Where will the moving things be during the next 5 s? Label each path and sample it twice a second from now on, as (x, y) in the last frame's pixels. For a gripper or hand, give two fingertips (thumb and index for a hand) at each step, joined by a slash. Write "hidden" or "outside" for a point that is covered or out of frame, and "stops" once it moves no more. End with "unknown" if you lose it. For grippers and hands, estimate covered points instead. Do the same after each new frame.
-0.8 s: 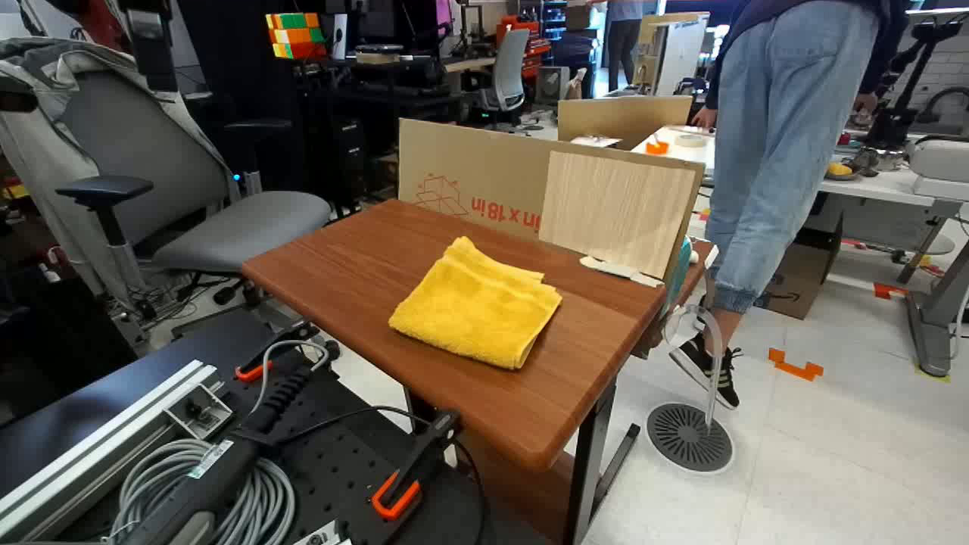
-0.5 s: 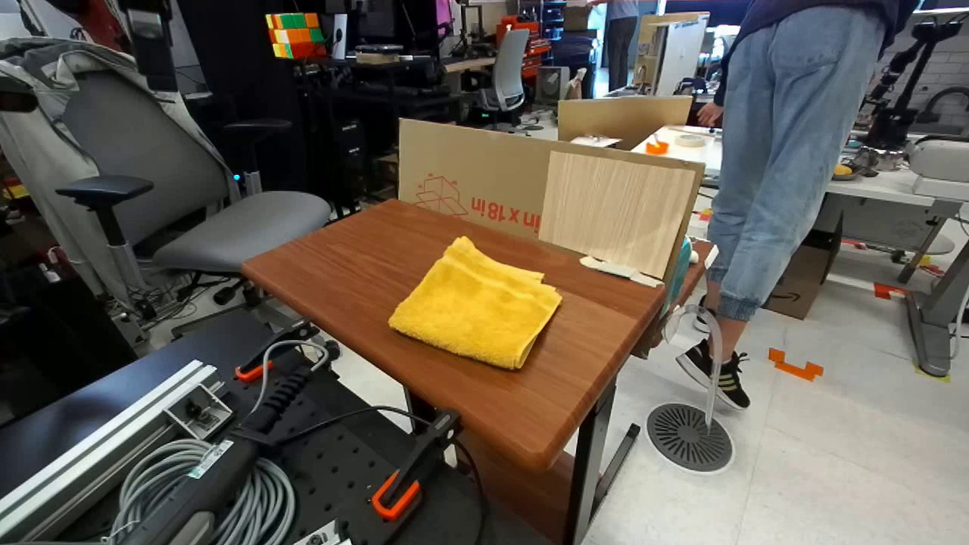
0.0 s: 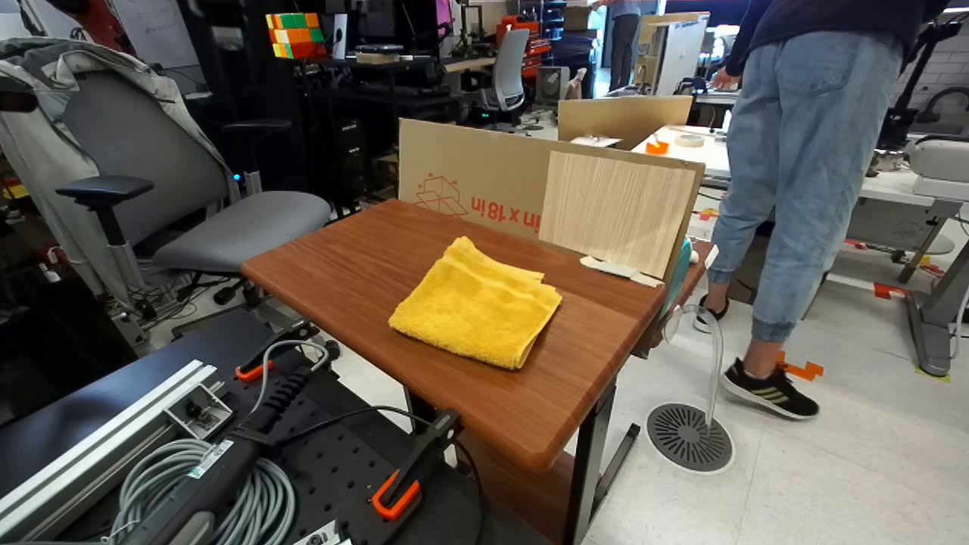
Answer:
yellow folded towel: (475, 303) (475, 303) (475, 303) (475, 303) (477, 307) (490, 325) (507, 343) (477, 332) (387, 285) (347, 275) (312, 265)
human hand on the left: (725, 88)/(713, 86) (759, 91)/(747, 88) outside outside outside outside outside outside outside outside outside
gripper: (244, 84)/(248, 84) (424, 180)/(425, 147) (443, 193)/(445, 159) (442, 248)/(451, 210) (454, 295)/(469, 257) (464, 356)/(487, 315) (489, 386)/(516, 342) (463, 374)/(478, 334) (370, 317)/(375, 289) (327, 304)/(325, 281) (318, 281)/(305, 260)

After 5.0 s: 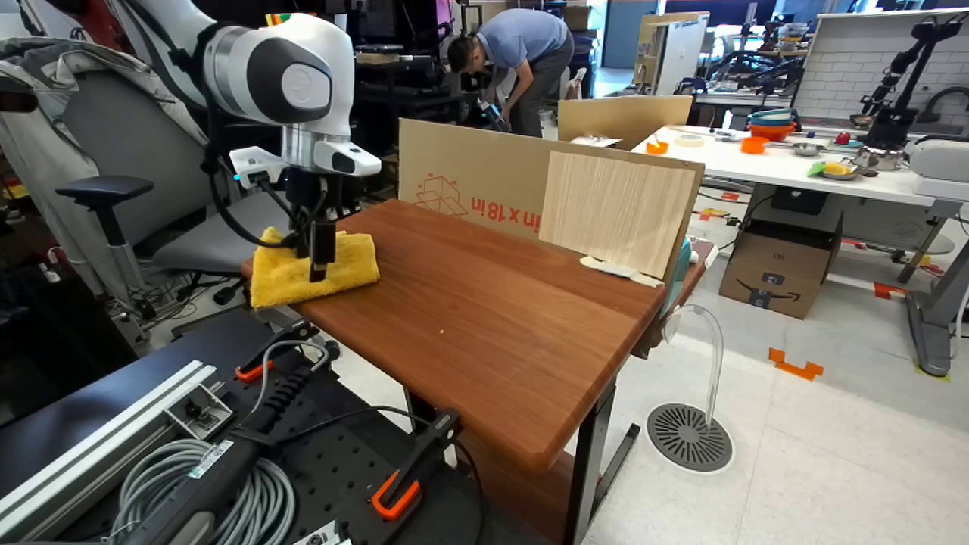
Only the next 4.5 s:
yellow folded towel: (312, 265) (315, 263) (323, 260) (367, 246) (426, 235) (479, 263) (500, 313) (465, 324) (389, 292) (403, 287)
human hand on the left: outside outside outside outside outside (761, 112)/(747, 116) (712, 115)/(701, 115) (707, 128)/(696, 127) (709, 127)/(698, 126) (711, 119)/(701, 117)
human hand on the right: outside outside outside outside outside outside (898, 75)/(897, 88) (852, 43)/(850, 58) (855, 64)/(851, 77) (851, 86)/(847, 100)
gripper: (318, 281)/(305, 260) (349, 254)/(338, 232) (366, 268)/(356, 246) (413, 267)/(407, 242) (462, 261)/(461, 235) (531, 302)/(532, 275) (550, 370)/(560, 334) (517, 376)/(526, 340) (442, 324)/(439, 296) (457, 307)/(444, 283)

